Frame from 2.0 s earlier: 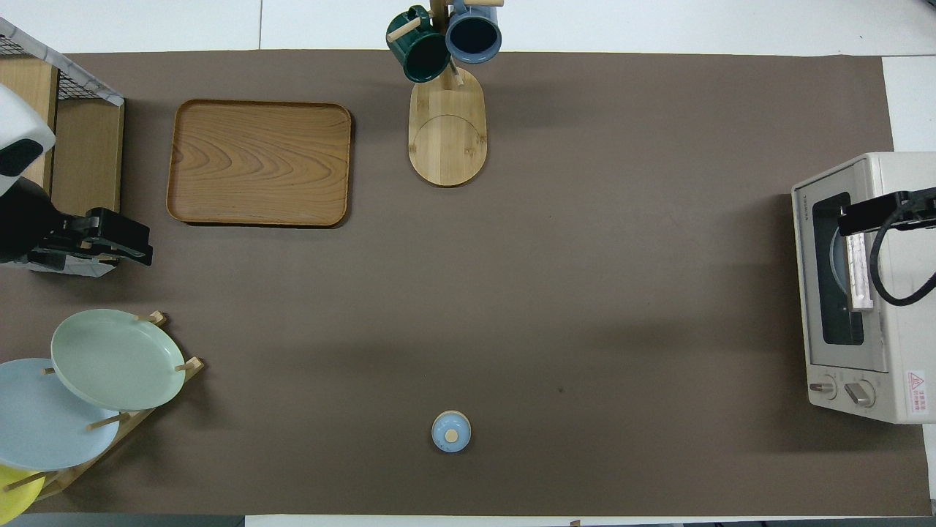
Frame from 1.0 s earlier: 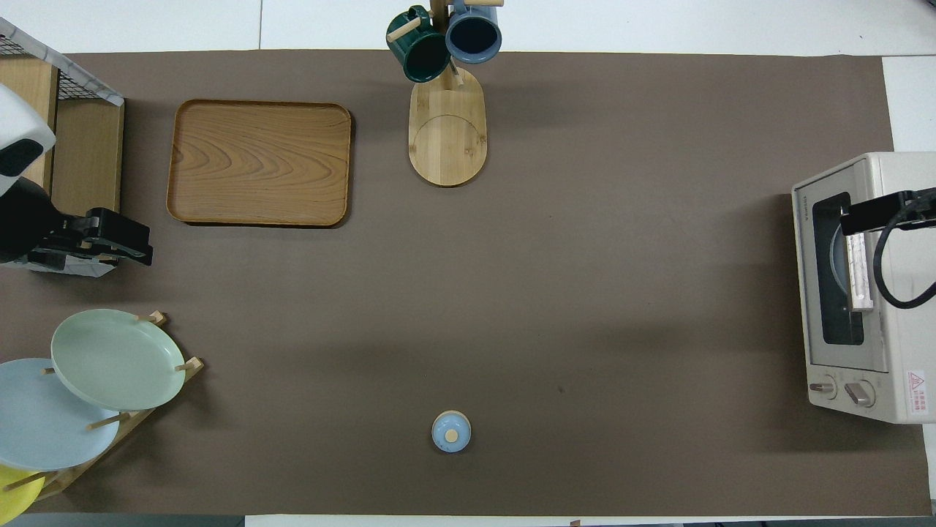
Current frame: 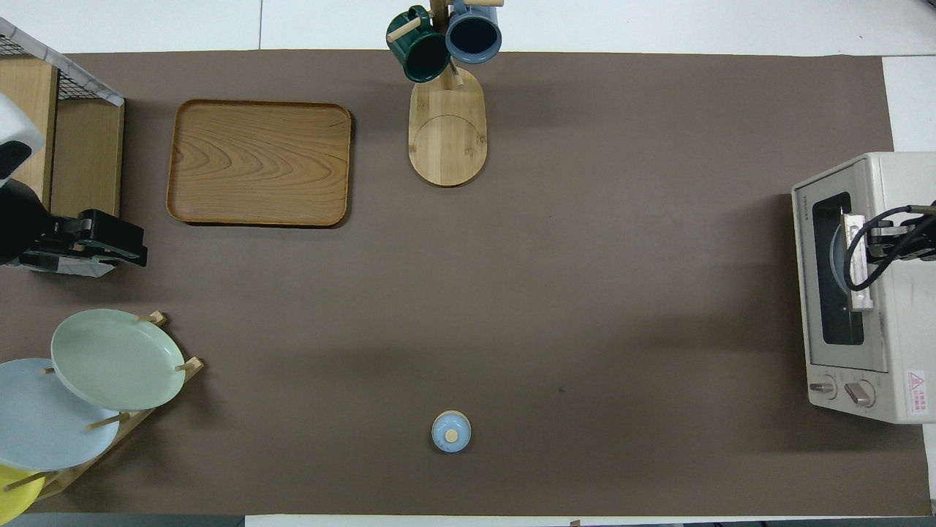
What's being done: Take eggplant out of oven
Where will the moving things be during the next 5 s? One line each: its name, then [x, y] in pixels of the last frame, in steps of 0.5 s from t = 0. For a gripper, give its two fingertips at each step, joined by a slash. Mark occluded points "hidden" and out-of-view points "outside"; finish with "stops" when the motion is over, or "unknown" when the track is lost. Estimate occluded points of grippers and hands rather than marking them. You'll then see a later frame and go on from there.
toaster oven door: [842, 266] [842, 266] [842, 266] [833, 267] [798, 269] [770, 272] [759, 274] stops
robot's left gripper: [136, 254]/[52, 259] [136, 251]/[52, 256] [136, 247]/[52, 252] [136, 246]/[52, 252] [136, 245]/[52, 251] [136, 243]/[52, 248] [135, 240]/[51, 246] [134, 238]/[50, 244] [130, 233]/[46, 239] stops
robot's right gripper: [876, 256]/[875, 256] [867, 264]/[866, 264] [862, 266]/[861, 266] [846, 266]/[845, 266] [778, 268]/[777, 268] [719, 265]/[718, 265] [701, 268]/[700, 268] [670, 268]/[669, 268] [740, 252]/[713, 248] [813, 261]/[760, 259] [796, 266]/[757, 264]

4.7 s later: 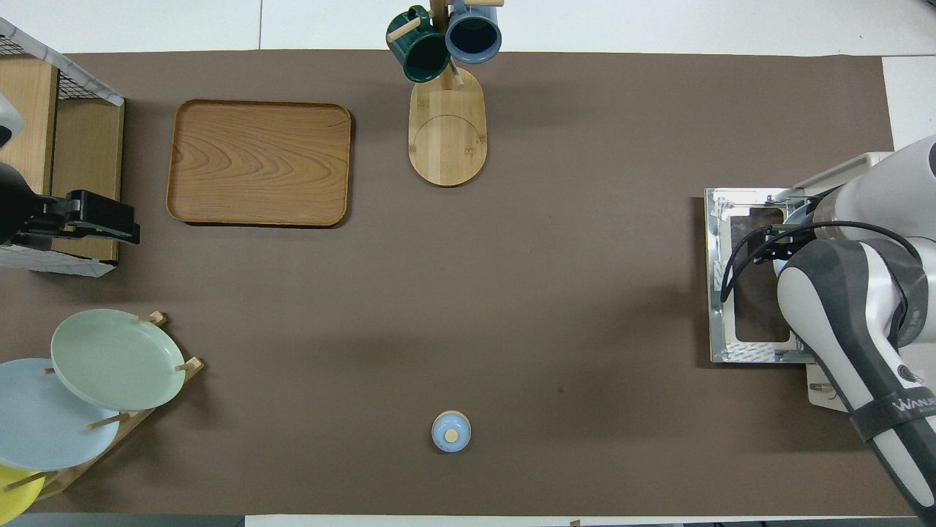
light blue plate: hidden hidden [823, 261] [812, 261] [654, 256] [571, 272] [480, 289] [462, 290] stops
dark purple eggplant: hidden hidden hidden hidden [674, 252] [591, 267] [500, 284] [475, 288] stops
robot's left gripper: [126, 232]/[42, 239] [127, 231]/[43, 238] [128, 231]/[43, 238] [127, 226]/[43, 233] [126, 226]/[42, 233] [126, 224]/[41, 231] [124, 217]/[40, 224] [126, 216]/[43, 223] [130, 216]/[47, 222] [195, 222]/[119, 228] [356, 250]/[289, 253]
robot's right gripper: [802, 262]/[756, 260] [791, 268]/[760, 267] [773, 272]/[771, 272] [695, 275]/[693, 276] [611, 271]/[609, 271] [492, 303]/[491, 303] [434, 301]/[433, 302] [422, 295]/[406, 298] [485, 251]/[464, 254] [621, 241]/[621, 242] [693, 266]/[692, 266]

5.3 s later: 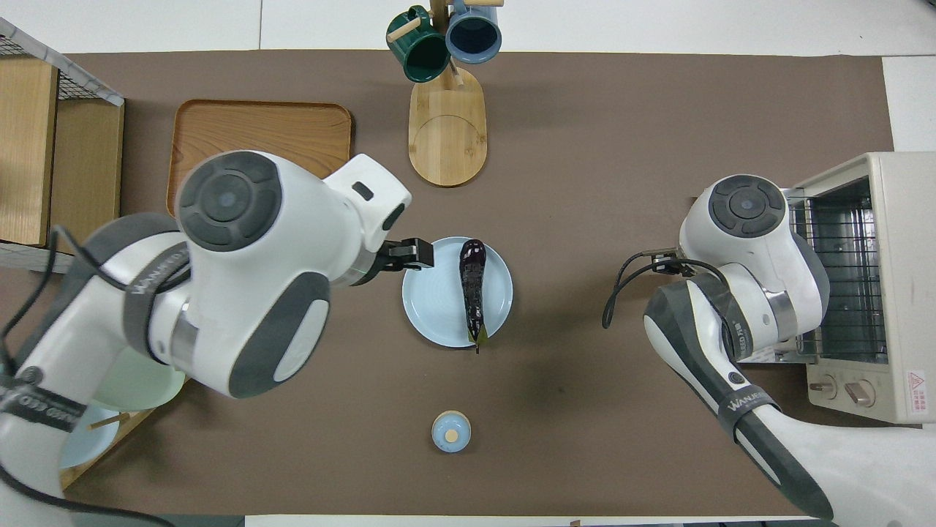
toaster oven door: [758, 275] [758, 275] [758, 275] [759, 275] [772, 272] [800, 268] [842, 266] stops
dark purple eggplant: [474, 288] [474, 288] [474, 288] [475, 288] [472, 283] [462, 272] [306, 173] [250, 153] [261, 150] [266, 153] [267, 155]
robot's left gripper: [439, 263]/[378, 268] [497, 292]/[443, 298] [504, 297]/[453, 303] [496, 298]/[455, 302] [479, 293]/[463, 295] [440, 256]/[422, 259] [313, 181]/[295, 184] [259, 163]/[243, 165] [268, 158]/[252, 160] [273, 159]/[249, 161] [272, 150]/[221, 154]
robot's right gripper: [688, 273]/[688, 273] [698, 274]/[697, 274] [704, 275]/[704, 275] [704, 275]/[704, 275] [729, 270]/[728, 270] [820, 261]/[819, 261] [874, 266]/[873, 266] [881, 244]/[880, 244] [898, 245]/[852, 252] [924, 235]/[848, 246] [906, 239]/[827, 246]

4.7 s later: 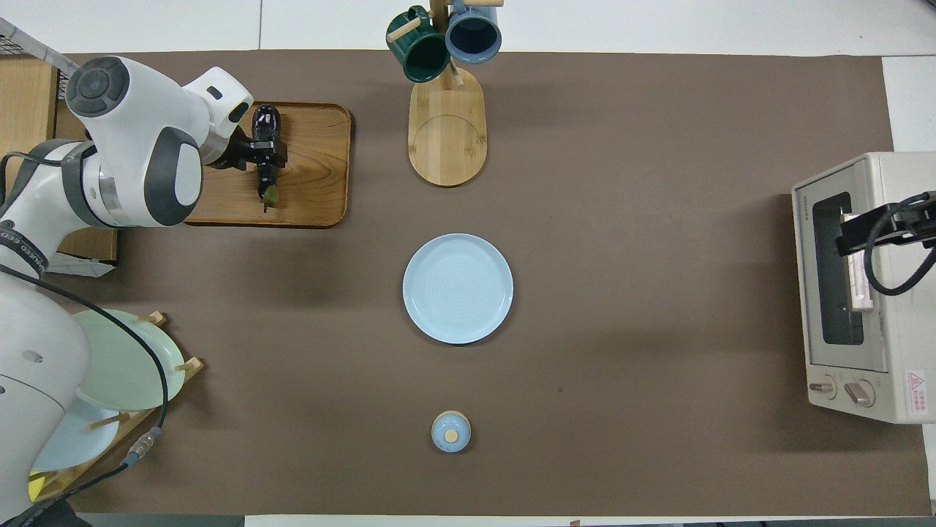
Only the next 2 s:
robot's left gripper: [278, 157]/[240, 160] [257, 146]/[204, 151] [217, 153]/[155, 158] [168, 217]/[92, 222] [176, 274]/[101, 281]
robot's right gripper: [921, 239]/[843, 246] [903, 239]/[824, 246] [914, 240]/[834, 246] stops

